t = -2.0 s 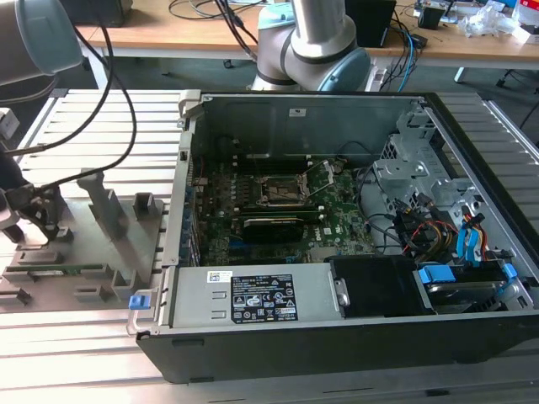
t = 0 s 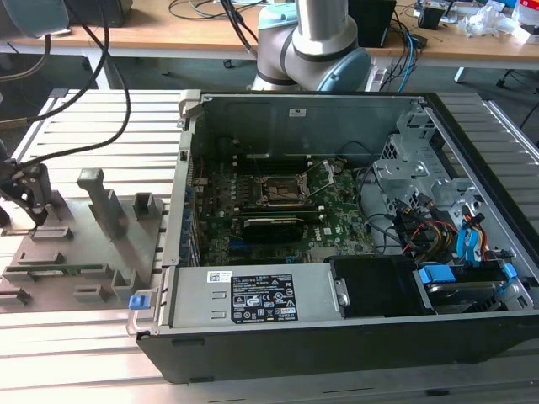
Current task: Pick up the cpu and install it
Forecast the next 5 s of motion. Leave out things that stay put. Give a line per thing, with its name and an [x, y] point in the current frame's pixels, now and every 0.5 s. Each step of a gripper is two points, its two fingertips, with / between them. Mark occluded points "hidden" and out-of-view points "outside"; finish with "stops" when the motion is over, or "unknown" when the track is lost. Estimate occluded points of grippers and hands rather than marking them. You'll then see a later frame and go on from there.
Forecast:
silver square CPU: [20, 222] [13, 212] [9, 208] [6, 205] [3, 200] [0, 194] hidden hidden hidden hidden hidden
gripper: [41, 227]/[8, 228] [35, 220]/[2, 221] [29, 212]/outside [26, 208]/outside [22, 203]/outside [18, 198]/outside [12, 189]/outside [9, 178]/outside [2, 162]/outside outside outside

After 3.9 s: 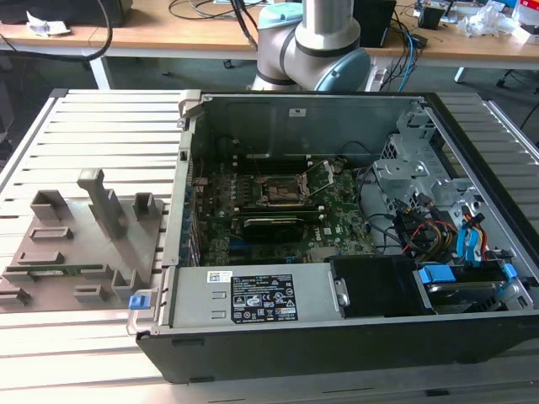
gripper: [3, 165]/outside outside outside outside outside outside outside outside outside [3, 70]/outside [38, 76]/outside

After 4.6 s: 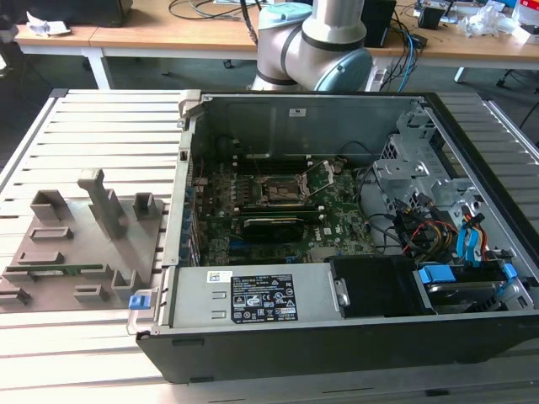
silver square CPU: hidden hidden hidden hidden [126, 82] [152, 86] [165, 90] [181, 96] [200, 102] [211, 105] [223, 109]
gripper: [11, 72]/outside [47, 77]/[1, 78] [83, 82]/[38, 83] [108, 86]/[64, 86] [145, 90]/[102, 90] [168, 94]/[127, 94] [185, 99]/[144, 100] [197, 102]/[157, 103] [216, 108]/[177, 109] [228, 113]/[191, 114] [238, 116]/[202, 117]

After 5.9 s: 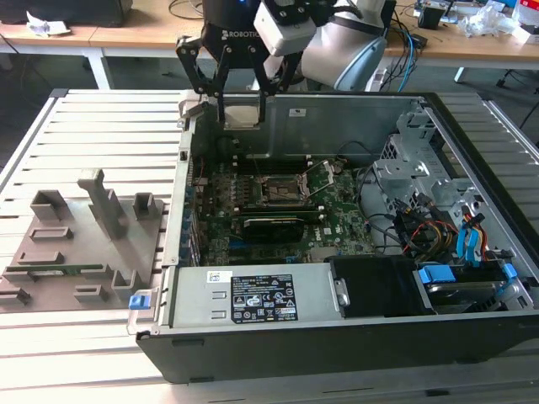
silver square CPU: [242, 117] [257, 125] [272, 134] [287, 142] [295, 148] [297, 151] [300, 154] stops
gripper: [257, 125]/[223, 125] [268, 133]/[235, 133] [284, 140]/[254, 141] [300, 147]/[271, 148] [308, 155]/[279, 156] [313, 161]/[285, 162] [313, 161]/[285, 162] [313, 162]/[285, 161] stops

